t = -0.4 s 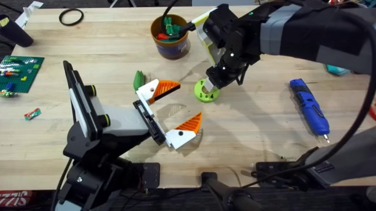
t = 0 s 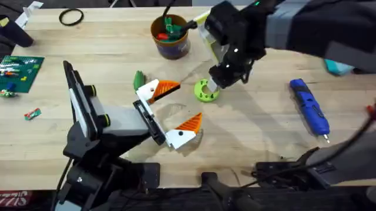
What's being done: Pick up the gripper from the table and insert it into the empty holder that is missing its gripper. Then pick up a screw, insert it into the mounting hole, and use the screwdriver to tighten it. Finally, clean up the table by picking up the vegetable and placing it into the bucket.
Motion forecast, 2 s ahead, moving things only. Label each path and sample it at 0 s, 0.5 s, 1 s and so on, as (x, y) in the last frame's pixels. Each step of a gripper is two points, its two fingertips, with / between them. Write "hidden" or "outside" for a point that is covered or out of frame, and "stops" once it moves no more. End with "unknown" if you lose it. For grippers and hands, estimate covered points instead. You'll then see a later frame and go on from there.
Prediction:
right gripper: (210, 90)/(208, 87) (213, 87)/(211, 83) (204, 100)/(202, 96) (204, 103)/(202, 99) (207, 99)/(204, 96)

